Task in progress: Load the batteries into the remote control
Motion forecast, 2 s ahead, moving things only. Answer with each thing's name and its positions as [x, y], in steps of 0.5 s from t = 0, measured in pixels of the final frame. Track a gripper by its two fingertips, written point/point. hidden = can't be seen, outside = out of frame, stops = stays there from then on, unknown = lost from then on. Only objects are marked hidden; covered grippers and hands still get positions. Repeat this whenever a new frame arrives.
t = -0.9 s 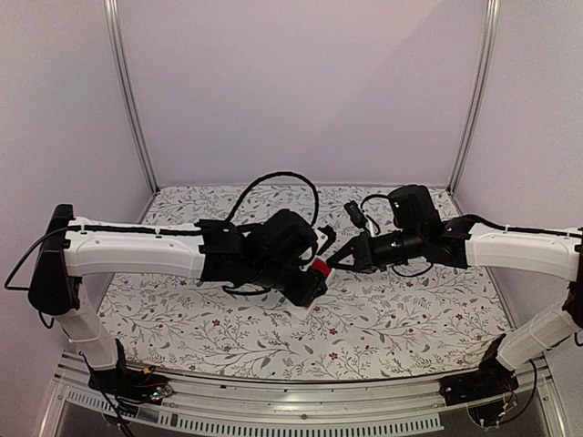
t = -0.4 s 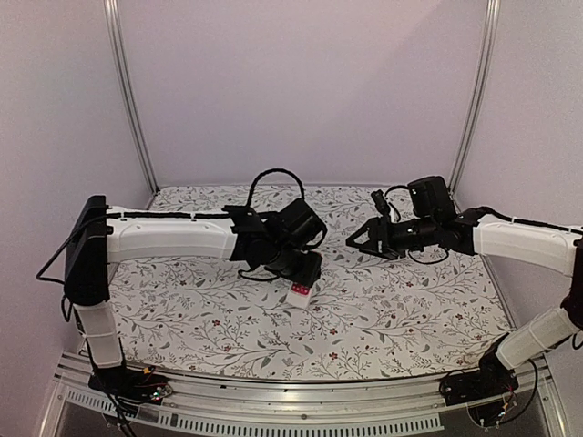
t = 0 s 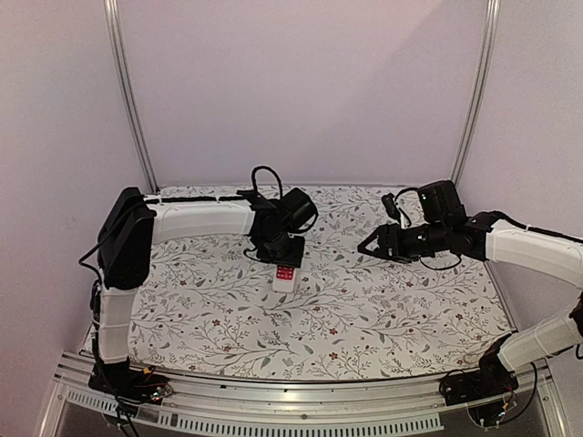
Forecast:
robot's left gripper: [278, 260]/[297, 262] [276, 263]/[294, 265] [269, 264]/[299, 269] [245, 214]/[281, 214] [202, 242]/[235, 240]
robot's right gripper: [359, 249]/[374, 252] [362, 256]/[378, 258] [363, 257]/[382, 259] [368, 247]/[393, 247] [380, 264]/[405, 266]

